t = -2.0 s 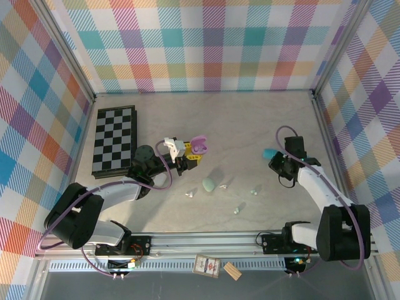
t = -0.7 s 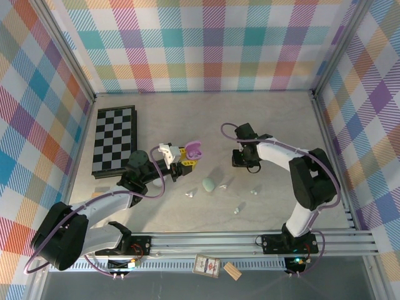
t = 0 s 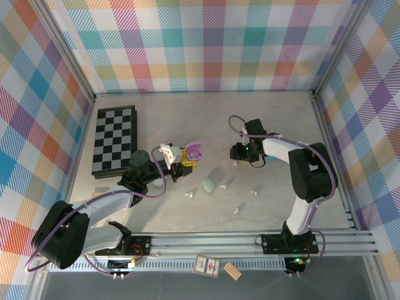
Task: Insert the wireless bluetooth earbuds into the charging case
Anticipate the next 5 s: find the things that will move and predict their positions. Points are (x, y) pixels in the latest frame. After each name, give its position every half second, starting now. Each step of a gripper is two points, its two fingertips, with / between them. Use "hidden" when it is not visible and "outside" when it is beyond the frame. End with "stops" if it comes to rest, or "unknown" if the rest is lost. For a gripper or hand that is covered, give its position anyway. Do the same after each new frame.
purple charging case: (194, 152) (193, 151) (189, 149) (181, 144) (177, 142) (177, 142) (177, 142) (182, 144) (187, 145) (190, 146) (194, 147)
purple earbud: (236, 163) (234, 162) (234, 162) hidden hidden hidden hidden hidden hidden hidden (198, 150)
robot's left gripper: (193, 154)/(196, 160) (193, 153)/(197, 160) (189, 151)/(193, 157) (179, 144)/(183, 150) (177, 144)/(181, 150) (177, 145)/(181, 150) (177, 145)/(182, 150) (181, 148)/(184, 153) (192, 148)/(195, 154) (196, 150)/(199, 156) (196, 150)/(199, 157)
robot's right gripper: (232, 157)/(240, 158) (227, 158)/(235, 159) (225, 156)/(234, 156) (227, 161)/(236, 158) (229, 163)/(237, 159) (232, 162)/(236, 159) (233, 161)/(236, 159) (229, 149)/(233, 148) (213, 146)/(216, 145) (201, 145)/(204, 144) (200, 147)/(202, 146)

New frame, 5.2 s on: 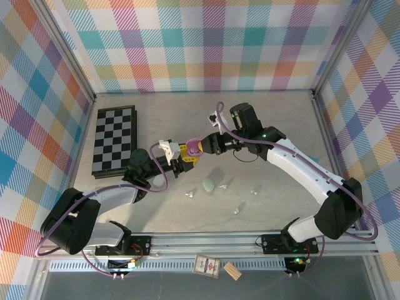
purple charging case: (195, 147) (194, 147) (194, 146) (194, 146) (195, 147) (195, 148) (195, 146) (195, 142) (194, 143) (206, 140) (210, 137)
robot's left gripper: (196, 150)/(199, 157) (196, 149)/(198, 156) (195, 149)/(198, 156) (195, 149)/(198, 155) (195, 149)/(198, 156) (195, 149)/(198, 156) (194, 146)/(198, 153) (196, 141)/(199, 148) (196, 141)/(199, 148) (186, 137)/(198, 157) (176, 144)/(191, 163)
robot's right gripper: (200, 146)/(202, 145) (198, 144)/(201, 143) (198, 145)/(201, 144) (198, 144)/(208, 139) (192, 131)/(207, 126) (195, 139)/(211, 134) (201, 140)/(210, 143) (199, 139)/(202, 144) (195, 141)/(197, 144) (207, 135)/(209, 137) (210, 135)/(213, 138)

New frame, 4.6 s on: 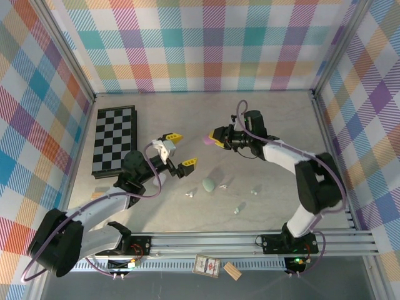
mint green charging case: (208, 184) (208, 184) (208, 184) (208, 184) (208, 184) (209, 184) (210, 181) (212, 168) (213, 156) (214, 148) (213, 148)
robot's left gripper: (183, 138)/(197, 158) (176, 145)/(191, 163) (171, 146)/(188, 162) (156, 143)/(176, 153) (152, 142)/(172, 151) (152, 143)/(172, 152) (154, 143)/(174, 152) (185, 149)/(202, 163) (208, 146)/(221, 158) (214, 147)/(222, 153) (217, 151)/(220, 154)
robot's right gripper: (210, 137)/(212, 140) (209, 134)/(212, 136) (211, 133)/(224, 138) (207, 166)/(223, 163) (201, 182)/(214, 176) (202, 183)/(213, 179) (206, 179)/(214, 177) (220, 150)/(227, 153) (215, 141)/(220, 144) (213, 141)/(218, 144) (213, 143)/(222, 146)

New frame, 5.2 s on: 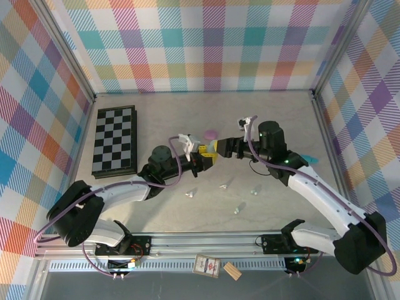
mint green charging case: (212, 148) (210, 154) (209, 159) (208, 154) (208, 142) (208, 140) (208, 141) (208, 143) (207, 144) (206, 149) (207, 151)
robot's left gripper: (214, 151)/(217, 154) (211, 160)/(211, 164) (211, 165)/(211, 170) (206, 148)/(211, 169) (197, 141)/(208, 159) (204, 137)/(211, 151) (206, 139)/(211, 149) (207, 141)/(210, 148) (206, 143)/(208, 150) (206, 150)/(207, 157) (207, 151)/(208, 158)
robot's right gripper: (215, 144)/(226, 142) (213, 160)/(218, 149) (212, 161)/(213, 157) (210, 148)/(211, 147) (212, 137)/(213, 140) (211, 137)/(212, 140) (211, 140)/(211, 143) (211, 140)/(211, 143) (213, 136)/(219, 138) (211, 154)/(220, 139) (211, 156)/(219, 139)

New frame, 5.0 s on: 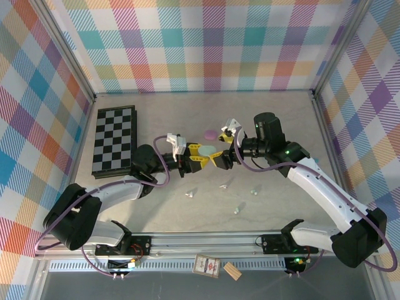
mint green charging case: (207, 151) (206, 149) (207, 148) (206, 148) (202, 146) (200, 146) stops
robot's right gripper: (211, 156)/(219, 140) (213, 149)/(224, 134) (214, 143)/(227, 131) (215, 148)/(227, 133) (231, 150)/(246, 143) (246, 174)/(262, 179) (242, 179)/(257, 185) (242, 184)/(256, 191) (243, 192)/(257, 199) (241, 180)/(255, 185) (242, 186)/(254, 191)

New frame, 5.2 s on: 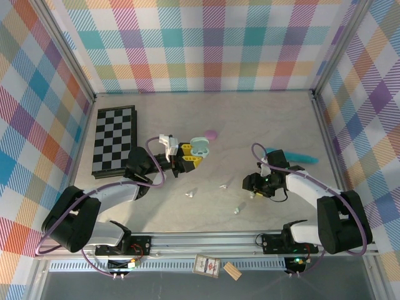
mint green earbud: (252, 195) (250, 196) (249, 196) (248, 197) (247, 196) (248, 194) (252, 186) hidden hidden hidden (241, 186)
robot's right gripper: (243, 188)/(253, 191) (242, 188)/(253, 192) (244, 191)/(250, 194) (245, 194)/(249, 196) (246, 194)/(248, 195) (248, 190)/(250, 191) (252, 182)/(255, 183) (249, 178)/(252, 179) (248, 177)/(252, 177) (241, 182)/(245, 183) (238, 183)/(244, 184)

